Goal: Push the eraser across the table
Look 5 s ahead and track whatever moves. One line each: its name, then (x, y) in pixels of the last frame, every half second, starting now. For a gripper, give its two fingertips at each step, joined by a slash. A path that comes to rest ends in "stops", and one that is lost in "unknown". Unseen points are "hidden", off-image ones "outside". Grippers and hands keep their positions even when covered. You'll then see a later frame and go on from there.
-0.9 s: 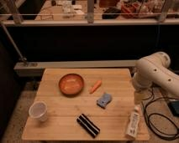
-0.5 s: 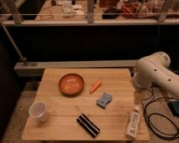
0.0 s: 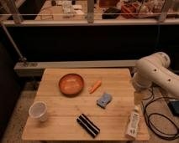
robot's right gripper: (138, 104)/(132, 84) (138, 104)/(132, 84) (131, 109)/(125, 88) (127, 112)/(121, 92) (123, 116)/(117, 95) (119, 119)/(113, 98) (116, 122)/(110, 101) (115, 125)/(108, 103) (113, 125)/(107, 109) (110, 122)/(109, 118) (108, 128)/(107, 124)

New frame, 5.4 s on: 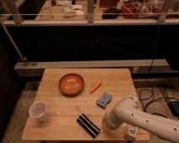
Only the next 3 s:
black eraser with white stripes: (88, 125) (88, 125) (86, 125) (83, 125) (79, 125) (78, 125) (76, 125)
robot's right gripper: (105, 129)/(104, 126) (101, 129)/(99, 126) (98, 129)/(96, 125) (94, 127)/(92, 124) (90, 127)/(88, 124) (88, 127)/(86, 124) (86, 127)/(85, 125)

